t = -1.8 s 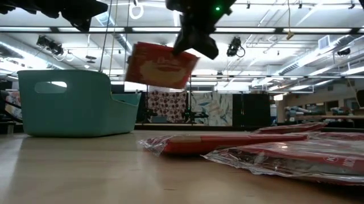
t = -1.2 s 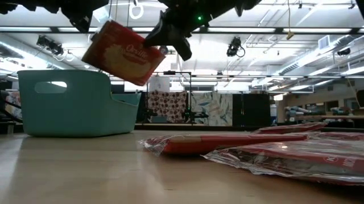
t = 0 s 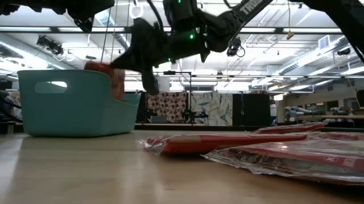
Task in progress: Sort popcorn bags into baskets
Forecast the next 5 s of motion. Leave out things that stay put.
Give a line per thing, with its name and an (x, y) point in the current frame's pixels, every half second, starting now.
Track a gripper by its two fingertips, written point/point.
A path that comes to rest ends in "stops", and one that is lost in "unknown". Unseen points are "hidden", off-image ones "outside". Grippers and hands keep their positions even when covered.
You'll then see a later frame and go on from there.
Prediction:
robot's left gripper: (114, 2)/outside (114, 2)/outside (113, 5)/outside (112, 11)/(105, 1) (112, 11)/(105, 5) (119, 27)/(116, 24) (120, 30)/(117, 27) stops
robot's right gripper: (112, 64)/(112, 63) (115, 69)/(115, 61) (126, 72)/(127, 63) (143, 72)/(142, 62) (186, 76)/(185, 70) (231, 92)/(228, 88) (262, 89)/(257, 84) (296, 116)/(288, 108) (305, 136)/(292, 123) (293, 130)/(283, 117) (293, 140)/(283, 126)

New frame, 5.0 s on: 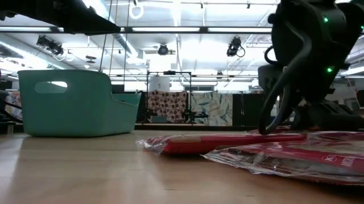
red popcorn bag 2: (283, 130) (269, 123) (256, 115) (229, 96) (198, 73) (171, 52) (159, 44) (154, 45) (134, 40) (114, 36) (94, 54)
robot's left gripper: (121, 29)/(118, 27) (121, 29)/(118, 27) (121, 29)/(118, 27) (123, 30)/(119, 25) (147, 48)/(147, 42) (158, 51)/(159, 43) (159, 48)/(159, 44) (158, 50)/(159, 49) (142, 37)/(142, 36) (118, 37)/(118, 35) (101, 54)/(101, 52)
robot's right gripper: (293, 140)/(283, 126) (287, 134)/(286, 134) (261, 103)/(261, 103) (217, 60)/(217, 60) (192, 34)/(192, 34) (175, 18)/(175, 18) (166, 9)/(166, 9) (165, 8)/(167, 6) (191, 4)/outside (209, 47)/(211, 40) (216, 68)/(218, 59)

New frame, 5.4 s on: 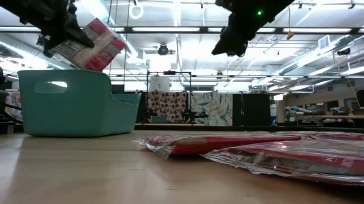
red popcorn bag 2: (86, 50) (86, 73) (90, 92) hidden hidden hidden hidden hidden hidden hidden hidden
red popcorn bag 3: (301, 135) (301, 135) (301, 135) (301, 135) (301, 135) (301, 135) (301, 135) (301, 135) (301, 135) (300, 133) (275, 112)
robot's left gripper: (94, 49)/(95, 47) (91, 68)/(92, 66) (89, 77)/(94, 70) (100, 49)/(102, 40) (128, 36)/(126, 27) (145, 34)/(143, 27) (149, 42)/(148, 37) (151, 36)/(150, 32) (151, 37)/(150, 32) (150, 40)/(149, 35) (150, 40)/(149, 35)
robot's right gripper: (212, 53)/(216, 47) (206, 51)/(210, 46) (205, 51)/(209, 46) (200, 50)/(202, 46) (195, 49)/(196, 47) (210, 63)/(210, 62) (227, 56)/(226, 59) (300, 99)/(293, 96) (331, 132)/(316, 122) (331, 143)/(320, 135) (302, 118)/(301, 118)

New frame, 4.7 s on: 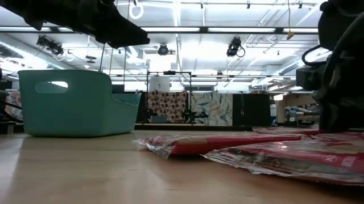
red popcorn bag 3: (299, 132) (259, 98) (218, 56) (205, 48) (191, 41) (178, 34) (118, 41) hidden hidden hidden hidden
robot's left gripper: (150, 41)/(149, 36) (153, 42)/(152, 37) (172, 49)/(171, 49) (189, 50)/(188, 53) (194, 40)/(194, 40) (180, 35)/(180, 35) (123, 44)/(124, 45) (99, 69)/(100, 72) (99, 66)/(99, 72) (126, 44)/(122, 44) (138, 47)/(135, 49)
robot's right gripper: (329, 143)/(324, 140) (271, 92)/(271, 92) (232, 50)/(232, 50) (212, 32)/(212, 33) (203, 21)/(203, 22) (208, 13)/(206, 17) (216, 27)/(215, 31) (218, 30)/(217, 34) (221, 29)/(219, 33) (253, 69)/(249, 72) (311, 101)/(304, 104)

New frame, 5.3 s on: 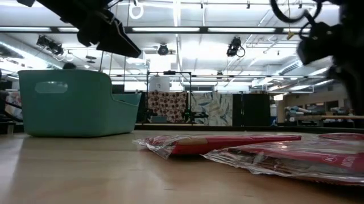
red popcorn bag 4: (345, 137) (345, 137) (345, 137) (344, 135) (345, 133) (341, 136) (337, 139) (337, 139) (337, 139) (332, 138) (327, 138)
robot's left gripper: (141, 53)/(140, 56) (142, 55)/(143, 60) (150, 53)/(149, 56) (152, 53)/(151, 56) (154, 51)/(149, 50) (152, 54)/(142, 52) (145, 60)/(133, 55) stops
robot's right gripper: outside/(363, 116) outside outside outside outside (334, 62)/(334, 62) (325, 66)/(320, 66) (339, 94)/(326, 93) (350, 126)/(326, 121) (356, 146)/(332, 137) (354, 151)/(353, 151)

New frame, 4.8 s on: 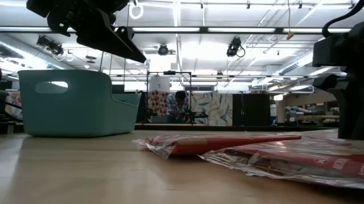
red popcorn bag 4: (330, 138) (323, 139) (316, 140) (316, 140) (316, 140) (316, 140) (312, 137) (285, 104) (248, 91) (223, 81) (220, 75)
robot's left gripper: (145, 60)/(134, 56) (155, 51)/(144, 47) (188, 75)/(182, 80) (191, 86)/(184, 93) (190, 87)/(184, 94) (190, 86)/(184, 93) (190, 86)/(184, 94) (201, 74)/(198, 79) (215, 70)/(211, 74) (216, 69)/(209, 73) (204, 86)/(203, 90)
robot's right gripper: (356, 152)/(345, 148) (330, 124)/(330, 124) (302, 105)/(302, 105) outside outside outside outside (344, 94)/(344, 94) (290, 65)/(290, 65) (267, 61)/(267, 61) (253, 40)/(253, 41)

